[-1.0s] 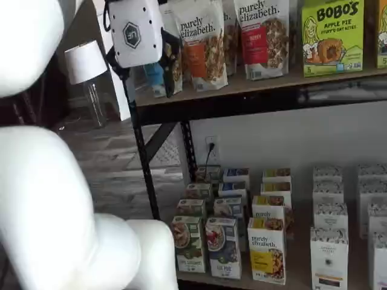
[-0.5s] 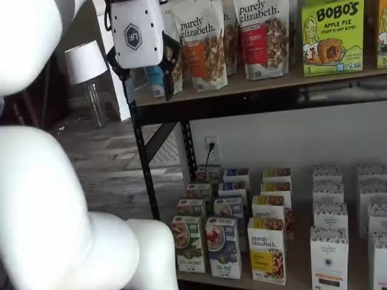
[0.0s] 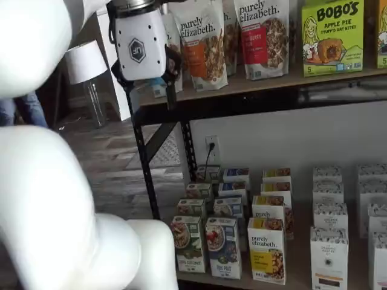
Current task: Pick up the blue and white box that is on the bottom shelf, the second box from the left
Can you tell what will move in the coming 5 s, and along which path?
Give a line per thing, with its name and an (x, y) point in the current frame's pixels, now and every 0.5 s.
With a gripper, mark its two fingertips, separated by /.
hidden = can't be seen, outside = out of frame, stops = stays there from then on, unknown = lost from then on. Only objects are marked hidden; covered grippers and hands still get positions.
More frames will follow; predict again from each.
gripper: (136, 108)/(170, 105) (141, 129)/(173, 127) (148, 149)/(178, 147) (155, 168)/(184, 167) (160, 188)/(188, 187) (165, 204)/(192, 204) (171, 213)/(197, 214) (176, 218)/(202, 219) (179, 221)/(204, 222) (181, 223)/(205, 224) (183, 225)/(207, 226)

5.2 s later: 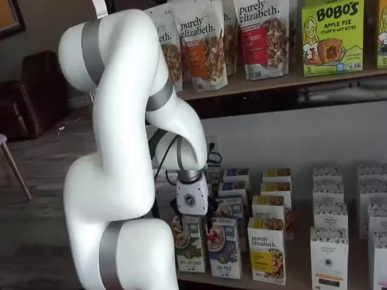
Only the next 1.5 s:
gripper: (186, 226)/(209, 227) (190, 228)/(213, 229) (193, 227)/(216, 228) (196, 227)/(218, 227)

